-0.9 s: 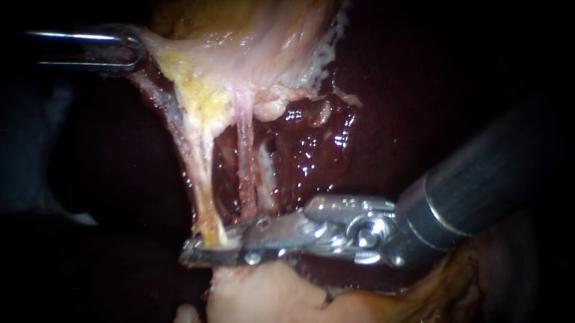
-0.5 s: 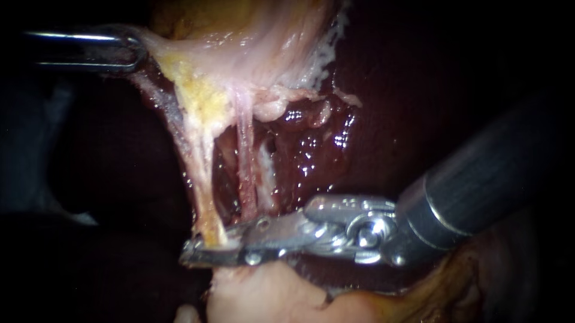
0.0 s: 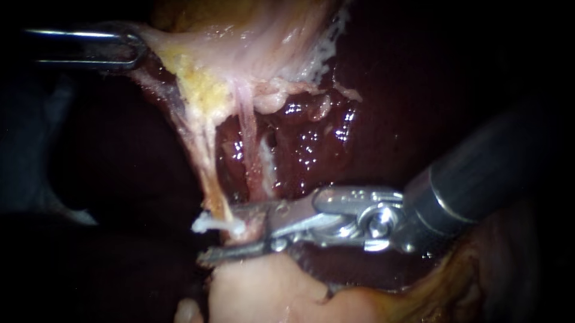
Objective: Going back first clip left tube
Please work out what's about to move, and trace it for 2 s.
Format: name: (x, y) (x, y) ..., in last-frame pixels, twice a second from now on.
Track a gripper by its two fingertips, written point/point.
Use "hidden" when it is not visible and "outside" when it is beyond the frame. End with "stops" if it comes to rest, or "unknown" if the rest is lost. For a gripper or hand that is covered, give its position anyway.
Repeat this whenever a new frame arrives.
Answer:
white surgical clip: (218, 224) (218, 223) (226, 226) (233, 229) (237, 231)
gallbladder with ducts: (232, 63) (232, 63) (242, 66) (253, 68) (259, 70)
left gripper: (146, 52)/(143, 45) (145, 53)/(142, 46) (164, 61)/(161, 54) (183, 69)/(180, 62) (195, 74)/(191, 66)
right gripper: (214, 214)/(199, 261) (261, 189)/(256, 244) (294, 173)/(290, 231) (327, 158)/(324, 217) (347, 148)/(344, 209)

